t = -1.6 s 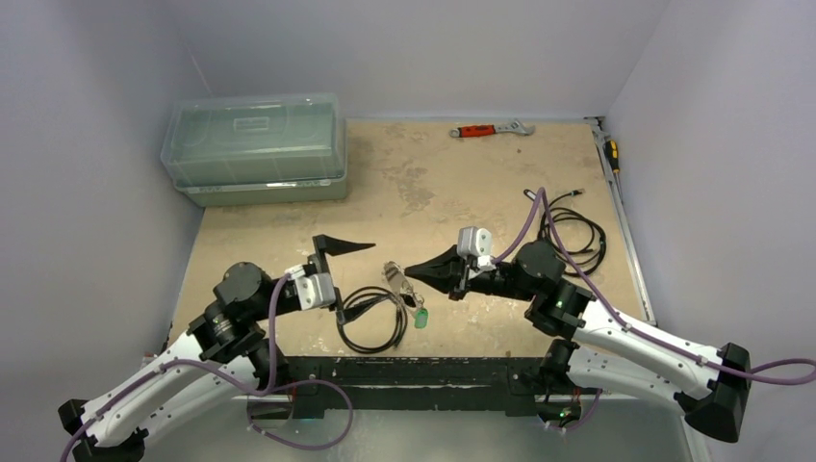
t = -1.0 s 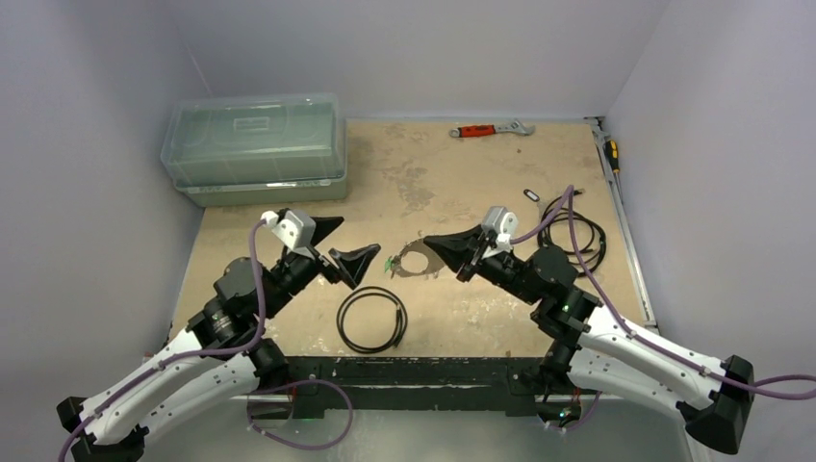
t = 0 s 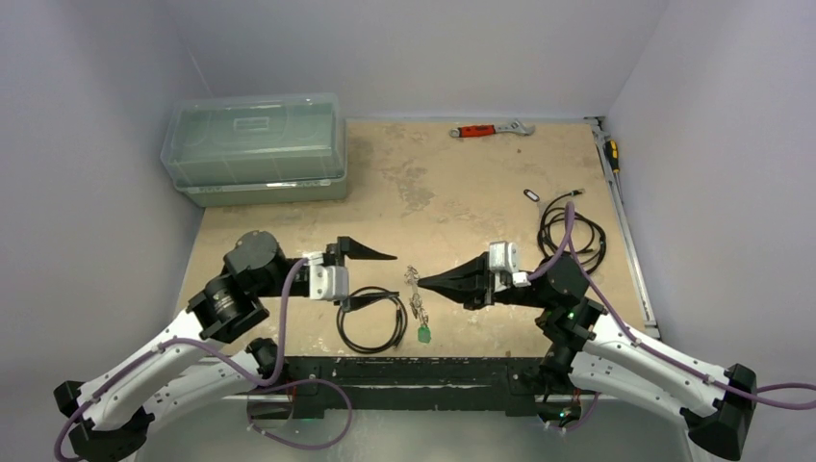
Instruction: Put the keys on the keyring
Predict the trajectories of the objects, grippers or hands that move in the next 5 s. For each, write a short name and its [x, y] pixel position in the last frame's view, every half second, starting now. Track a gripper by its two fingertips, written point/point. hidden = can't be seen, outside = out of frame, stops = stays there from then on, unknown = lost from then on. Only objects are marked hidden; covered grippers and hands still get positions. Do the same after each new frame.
large metal keyring plate: [416, 292] [416, 295] [415, 295] [410, 292] [404, 288] [403, 288] [404, 290] [406, 291] [413, 283] [439, 255] [492, 221]
key with green tag: [423, 333] [408, 332] [407, 332] [410, 328] [412, 323] [414, 323] [412, 325] [414, 324] [411, 319] [417, 277] [462, 233]
key with black head: [418, 310] [411, 312] [412, 314] [410, 310] [408, 306] [408, 306] [407, 307] [408, 305] [410, 297] [431, 257] [480, 218]
robot's left gripper: [399, 260]/[400, 292] [409, 271]/[408, 293] [415, 276]/[415, 283] [411, 278]/[411, 280] [401, 273]/[401, 275] [402, 273]/[402, 275] [405, 273]/[405, 275] [406, 272]/[407, 283] [383, 244]/[391, 297] [374, 222]/[405, 251] [394, 214]/[431, 227]
robot's right gripper: [418, 282]/[418, 282] [419, 283]/[419, 283] [417, 284]/[417, 284] [417, 283]/[419, 266] [408, 280]/[410, 265] [405, 279]/[405, 272] [404, 278]/[404, 275] [404, 279]/[404, 279] [414, 267]/[414, 267] [447, 234]/[447, 234] [506, 198]/[506, 198]

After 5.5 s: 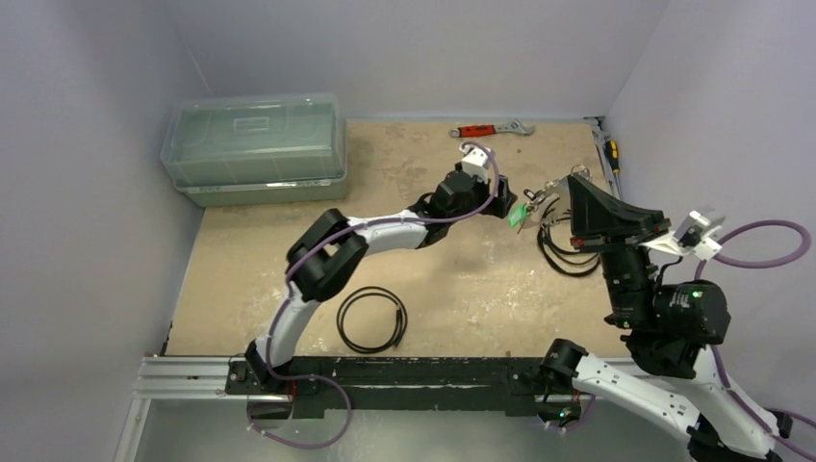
large metal keyring plate: [558, 199] [558, 196] [534, 172] [518, 152] [529, 168] [527, 171] [521, 182] [502, 204] [495, 208] [513, 200] [532, 192]
key with green tag: [518, 216] [519, 210] [506, 167] [505, 143] [512, 166] [511, 163] [503, 176] [487, 201] [476, 208] [507, 189] [538, 171]
robot's left gripper: [487, 187]/[515, 197] [533, 179]/[552, 184] [486, 198]/[505, 206] [408, 192]/[433, 204] [368, 214]/[394, 224] [367, 222]/[393, 232] stops
robot's right gripper: [571, 173]/[571, 173] [576, 174]/[576, 174] [546, 151]/[546, 151] [540, 131]/[540, 131] [550, 147]/[550, 147] [551, 146]/[551, 146] [536, 163]/[536, 163] [504, 209]/[504, 209] [491, 193]/[491, 193] [531, 145]/[531, 145] [545, 161]/[545, 161]

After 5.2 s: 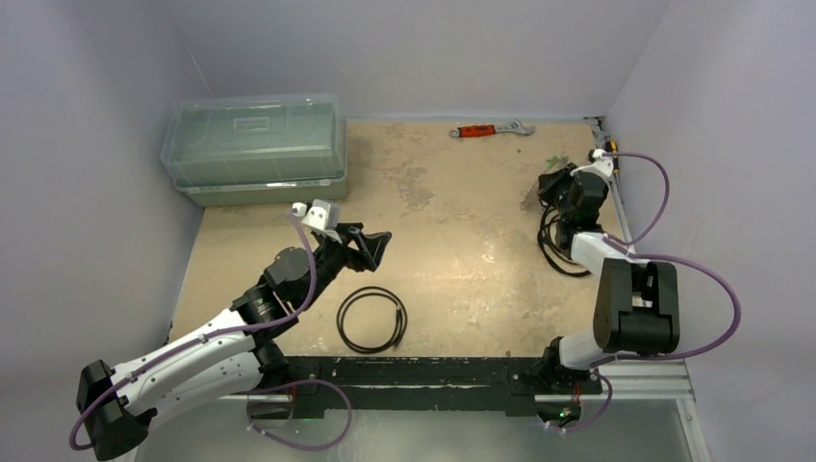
large metal keyring plate: [541, 189] [559, 199] [562, 199] [543, 210] [510, 228] [470, 247] [415, 271] [425, 269] stops
key with green tag: [552, 162] hidden hidden hidden hidden [451, 233] [410, 234] [422, 236] stops
loose black cable with plug: [573, 237] [573, 237] [573, 237] [569, 241] [563, 248] [558, 254] stops
robot's left gripper: [364, 223]/[389, 232] [365, 223]/[389, 232] [368, 221]/[393, 231] [348, 226]/[375, 236] [341, 226]/[368, 237] [336, 225]/[363, 235] [336, 226]/[364, 235] [351, 230]/[378, 239] [347, 231]/[374, 243] [345, 237]/[371, 249] [345, 237]/[370, 249]
robot's right gripper: [541, 175]/[541, 175] [563, 128]/[563, 128] [562, 159]/[564, 160] [544, 179]/[561, 191] [507, 202]/[526, 214] [420, 243]/[437, 248] [412, 253]/[429, 255] [441, 241]/[460, 241] [446, 245]/[457, 244] [457, 235]/[466, 237] [450, 246]/[453, 246]

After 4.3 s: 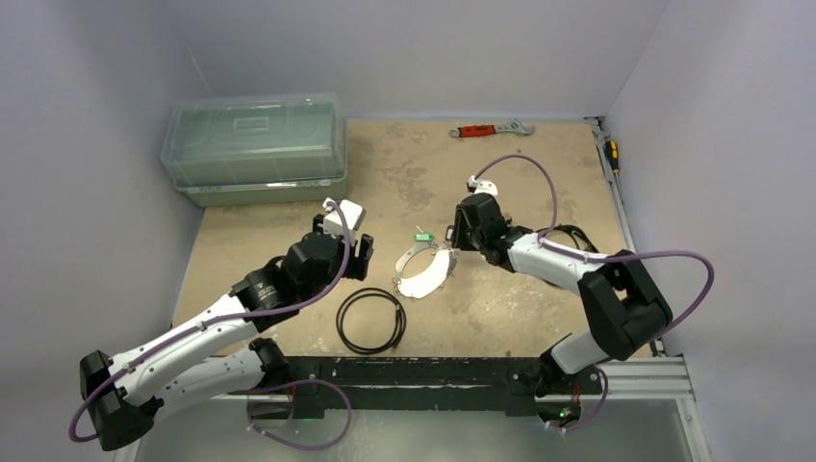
large metal keyring plate: [425, 269] [425, 269] [425, 270] [431, 249] [417, 265] [412, 272] [404, 267] [397, 271] [400, 270] stops
key with green tag: [422, 236] [422, 236] [422, 236] [416, 235] [429, 282] [414, 294] [392, 275] hidden hidden [383, 288] [385, 289]
key with black head: [450, 234] [450, 234] [450, 234] [425, 238] [427, 269] [417, 281] [402, 272] [400, 281] stops
robot's left gripper: [345, 236]/[371, 249] [345, 237]/[370, 249] [345, 237]/[370, 249] [351, 230]/[380, 248] [374, 226]/[397, 266] [400, 228]/[417, 269] [406, 246]/[416, 274] [411, 263]/[413, 270] [411, 273]/[411, 276] [408, 261]/[409, 264] [410, 256]/[410, 259]
robot's right gripper: [453, 236]/[463, 236] [451, 243]/[456, 244] [451, 247]/[451, 247] [440, 220]/[440, 220] [420, 236]/[420, 236] [409, 251]/[409, 251] [404, 246]/[404, 246] [402, 258]/[402, 258] [399, 275]/[402, 262] [408, 263]/[411, 242] [399, 267]/[400, 262]

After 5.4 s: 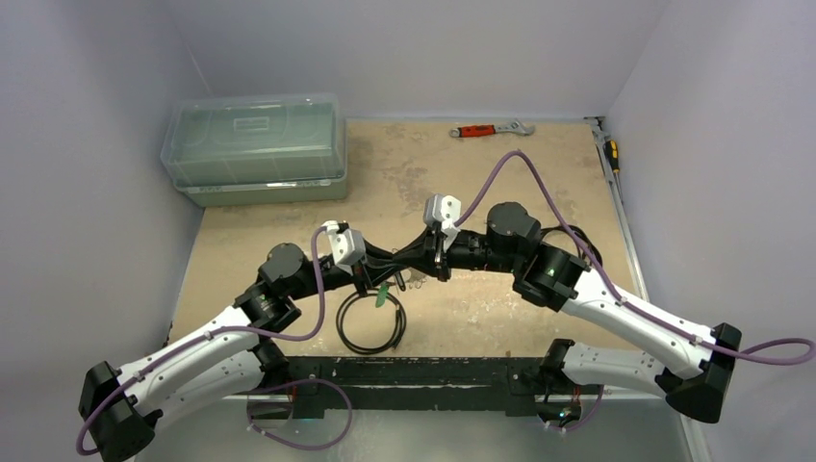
large metal keyring plate: [404, 272] [405, 274] [405, 277] [405, 278] [404, 278] [397, 277] [408, 300] stops
key with green tag: [381, 296] [381, 295] [384, 294] [384, 292] [383, 293] [378, 297] [382, 299] [383, 291] [383, 279] [383, 269] [383, 269]
key with black head: [400, 281] [398, 283] [397, 287] [395, 288] [395, 288] [392, 285] [394, 297] [400, 295] [406, 290] [411, 285] [410, 285]
robot's left gripper: [408, 259]/[409, 261] [407, 261]/[408, 264] [406, 264]/[407, 267] [405, 266]/[406, 268] [404, 266]/[405, 268] [404, 262]/[405, 267] [398, 255]/[404, 278] [385, 240]/[395, 260] [368, 223]/[383, 241] [369, 226]/[381, 240] [373, 229]/[383, 242]
robot's right gripper: [393, 257]/[394, 256] [387, 257]/[388, 253] [388, 262]/[390, 255] [391, 264]/[394, 253] [394, 264]/[394, 264] [400, 269]/[400, 269] [402, 274]/[402, 274] [408, 260]/[419, 249] [416, 262]/[437, 258] [410, 253]/[425, 251] [406, 261]/[417, 260]

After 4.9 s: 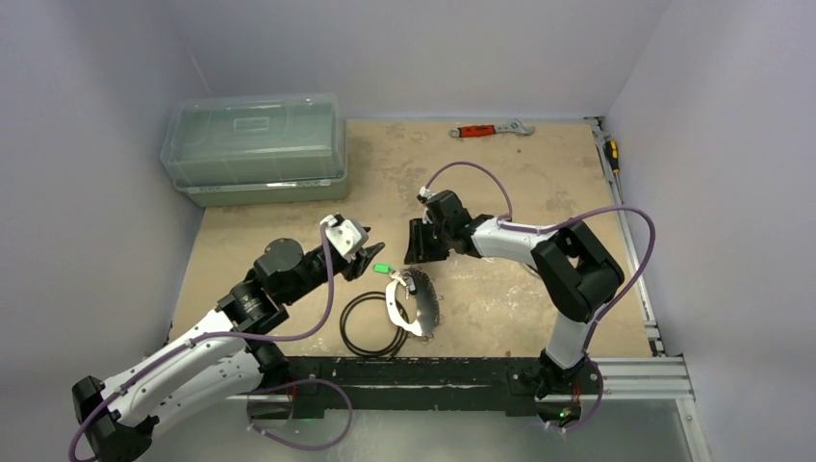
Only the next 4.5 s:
large metal keyring plate: [412, 302] [412, 303] [412, 301] [419, 270] [416, 280] [411, 292] [409, 301] [416, 297] [409, 288] [401, 292]
key with green tag: [383, 269] [384, 269] [386, 269] [404, 266] [402, 283] [401, 301] [404, 317] [431, 318] [419, 304] [410, 308]
key with black head: [411, 285] [410, 287] [409, 285] [402, 267] [407, 279] [411, 292] [418, 304] [429, 311] [427, 308] [418, 311]
robot's left gripper: [372, 229]/[383, 242] [374, 230]/[384, 243] [377, 233]/[386, 245] [384, 237]/[395, 262] [401, 245]/[405, 266] [409, 261]/[410, 274] [413, 270]/[413, 277] [416, 273]/[416, 275] [407, 264]/[408, 266] [399, 264]/[400, 266]
robot's right gripper: [406, 260]/[417, 260] [411, 265]/[415, 265] [413, 260]/[413, 260] [415, 238]/[415, 238] [414, 253]/[414, 253] [413, 264]/[413, 264] [411, 270]/[411, 270] [412, 270]/[412, 270] [422, 257]/[426, 244] [413, 267]/[415, 257]

